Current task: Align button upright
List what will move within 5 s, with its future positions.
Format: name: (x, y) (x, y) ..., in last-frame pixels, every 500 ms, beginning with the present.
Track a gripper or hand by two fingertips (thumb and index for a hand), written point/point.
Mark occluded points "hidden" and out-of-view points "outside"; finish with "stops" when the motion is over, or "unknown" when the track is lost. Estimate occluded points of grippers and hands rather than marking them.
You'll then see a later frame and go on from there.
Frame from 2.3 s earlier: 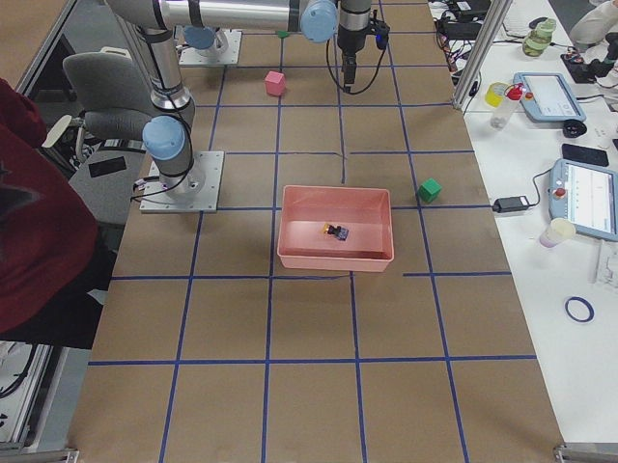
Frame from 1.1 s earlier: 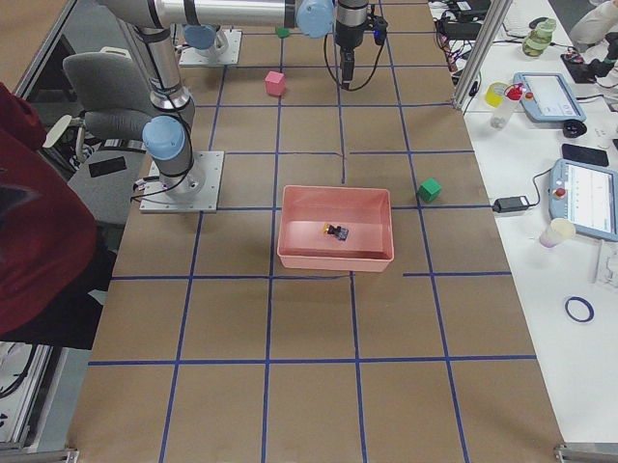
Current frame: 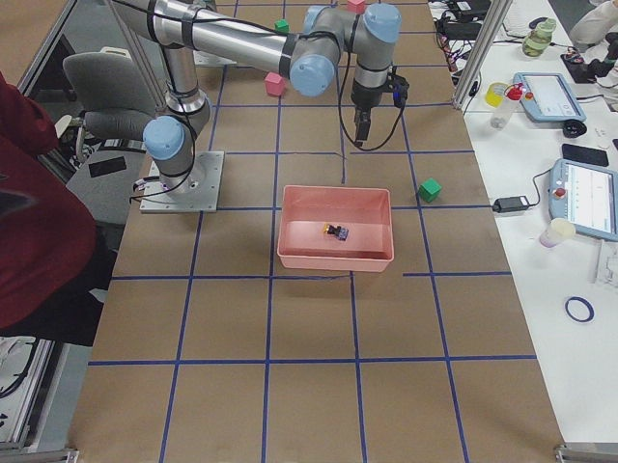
yellow-capped push button: (336, 231) (336, 231) (336, 231) (336, 231) (336, 231) (336, 231) (336, 231) (342, 224) (349, 217) (356, 197) (362, 163)
hand on the left: outside outside outside outside (14, 265)/(6, 271) outside outside outside outside (65, 220)/(51, 227) (65, 220)/(51, 228)
hand on the right: outside outside outside (57, 290)/(36, 291) (87, 297)/(74, 302) (82, 278)/(77, 286) (70, 255)/(74, 265) (63, 248)/(63, 258) (55, 242)/(52, 252) (51, 239)/(46, 249) (52, 238)/(45, 250)
robot's right gripper: (358, 122)/(358, 144) (357, 165)/(355, 189) (350, 190)/(349, 214) (343, 206)/(342, 229) (337, 213)/(335, 236) (335, 218)/(333, 241) (332, 220)/(330, 241) (332, 227)/(331, 235) (340, 219)/(338, 227) (358, 200)/(357, 208) (367, 165)/(368, 173)

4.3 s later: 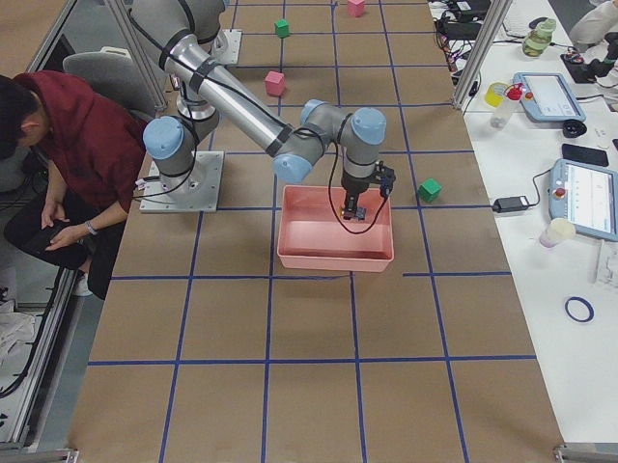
yellow-capped push button: (353, 212) (359, 178) (365, 143) (364, 120) (356, 108) hidden hidden hidden hidden hidden hidden
robot's right gripper: (349, 210)/(348, 218) (366, 179)/(366, 187) (367, 144)/(368, 151) (359, 118)/(359, 124) (352, 105)/(351, 111) (351, 93)/(348, 100) (354, 87)/(351, 94) (355, 93)/(354, 101) (353, 92)/(352, 100) (351, 86)/(349, 93) (350, 88)/(348, 95)

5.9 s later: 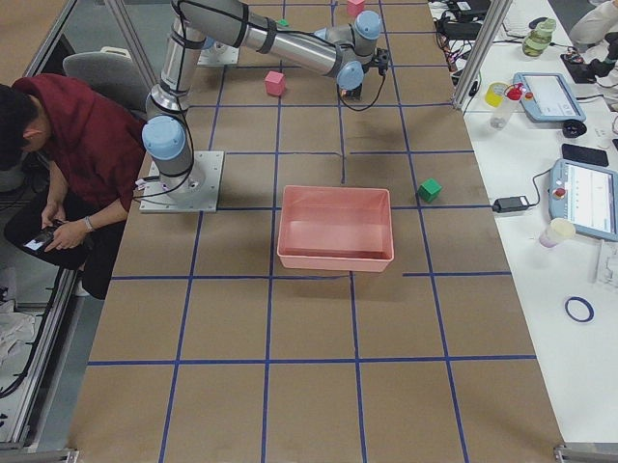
robot's left gripper: outside outside outside (328, 1)/(331, 12) (332, 22)/(336, 31) (327, 44)/(333, 52) (331, 59)/(337, 68) (340, 71)/(344, 82) (344, 81)/(344, 95) (345, 85)/(345, 97) (346, 89)/(346, 95)
robot's right gripper: (355, 75)/(355, 95) (358, 84)/(357, 103) (355, 85)/(351, 104) (345, 76)/(341, 96) (340, 75)/(336, 95) (339, 86)/(338, 103) (339, 89)/(339, 105) (337, 88)/(338, 104) (331, 82)/(334, 97) (328, 81)/(331, 96) (335, 79)/(338, 94)

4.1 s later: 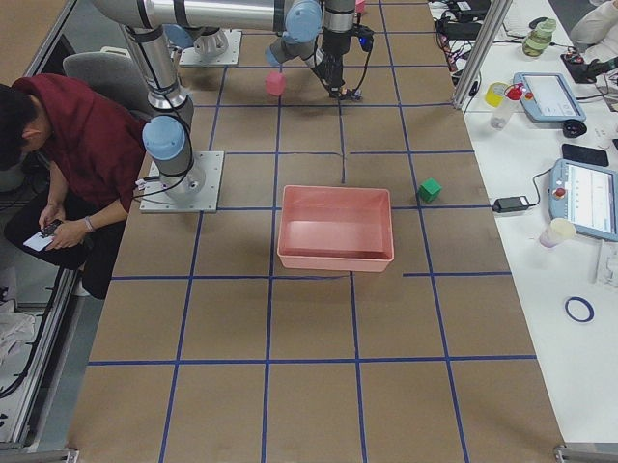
yellow-capped push button: (351, 94) (351, 94) (354, 90) (358, 85) (359, 80) (344, 83) (343, 86) stops
robot's left gripper: (344, 83)/(344, 96) (346, 87)/(346, 96) (346, 88)/(346, 95) (350, 84)/(350, 90) (354, 74)/(355, 81) (334, 77)/(339, 82) (337, 82)/(343, 86) stops
robot's right gripper: (330, 82)/(333, 97) (330, 80)/(334, 95) (335, 80)/(339, 95) (337, 85)/(341, 100) (337, 81)/(340, 96) (326, 61)/(330, 77) (321, 50)/(324, 70) (319, 53)/(322, 73) (318, 57)/(320, 77) stops

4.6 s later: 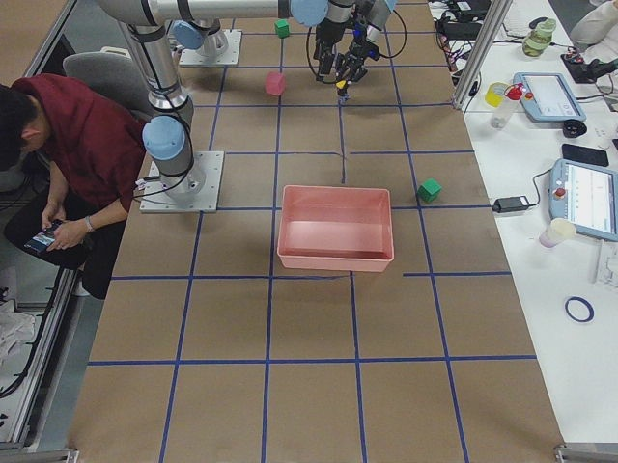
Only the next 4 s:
robot's left gripper: (337, 82)/(344, 87) (338, 82)/(345, 87) (338, 82)/(345, 87) (336, 77)/(350, 87) (340, 57)/(355, 67) (335, 2)/(344, 12) outside outside outside

